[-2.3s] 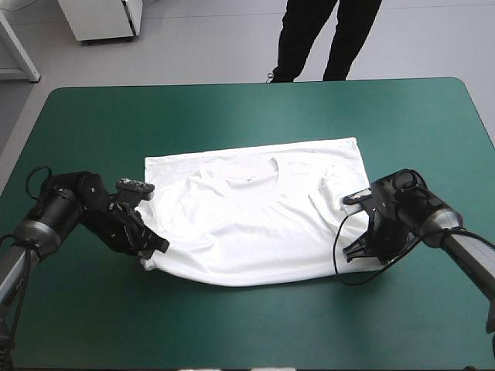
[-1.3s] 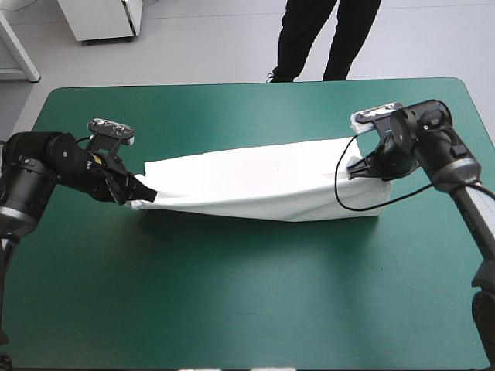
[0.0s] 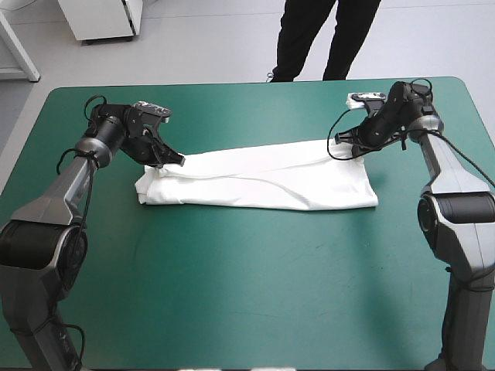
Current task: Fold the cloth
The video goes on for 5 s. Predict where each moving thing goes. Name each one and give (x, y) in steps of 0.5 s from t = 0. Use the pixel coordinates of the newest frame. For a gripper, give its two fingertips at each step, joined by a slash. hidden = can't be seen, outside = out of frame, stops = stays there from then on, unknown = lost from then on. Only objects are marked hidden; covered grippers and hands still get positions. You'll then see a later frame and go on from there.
white T-shirt: (261, 177) (261, 177) (261, 177) (261, 177) (261, 177) (261, 177) (261, 177) (261, 176) (261, 172) (261, 167) (259, 164)
left gripper: (184, 160)/(182, 165) (175, 136)/(171, 144) (220, 132)/(216, 140) (247, 148)/(244, 155) (261, 163)/(257, 175) (264, 165)/(259, 179) (264, 165)/(259, 179) (264, 165)/(259, 179) (265, 165)/(261, 180) (267, 165)/(262, 180) (258, 148)/(254, 162)
right gripper: (335, 137)/(338, 143) (365, 110)/(374, 126) (394, 128)/(414, 138) (387, 129)/(406, 141) (380, 128)/(388, 141) (369, 133)/(371, 150) (358, 140)/(356, 160) (348, 143)/(342, 165) (340, 133)/(336, 153) (332, 123)/(330, 141) (324, 115)/(322, 132)

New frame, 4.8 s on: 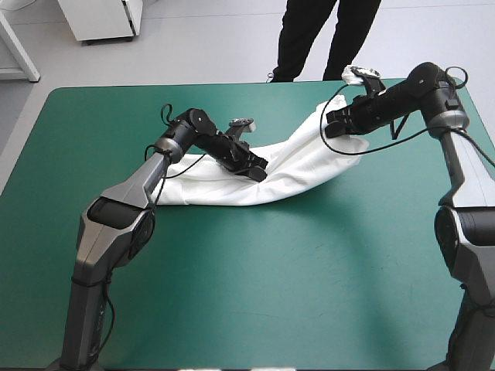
white T-shirt: (261, 165) (255, 163) (241, 162) (217, 164) (210, 169) (205, 171) (203, 173) stops
left gripper: (268, 165)/(263, 180) (245, 125)/(241, 136) (209, 86)/(209, 99) (159, 63)/(166, 87) (138, 92)/(147, 119) (135, 95)/(143, 124) (138, 95)/(145, 124) (156, 101)/(160, 124) (178, 111)/(180, 124) stops
right gripper: (327, 117)/(326, 134) (319, 113)/(317, 130) (290, 114)/(288, 129) (235, 127)/(234, 136) (201, 144)/(203, 151) (193, 143)/(190, 154) (210, 135)/(205, 148) (243, 127)/(241, 143) (269, 124)/(267, 145) (261, 133)/(258, 154) (253, 143)/(249, 163)

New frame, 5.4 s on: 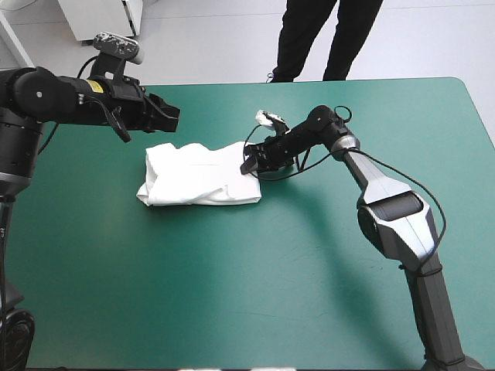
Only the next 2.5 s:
white T-shirt: (201, 175) (230, 175) (355, 165) (405, 198) (406, 199) (408, 202)
left gripper: (179, 112)/(176, 126) (179, 110)/(172, 126) (180, 110)/(169, 128) (189, 110)/(172, 130) (190, 110)/(172, 131) (187, 110)/(168, 134)
right gripper: (246, 150)/(242, 170) (265, 148)/(272, 165) (390, 138)/(401, 160) (444, 182)/(459, 206) (447, 180)/(460, 207) (456, 182)/(463, 209)

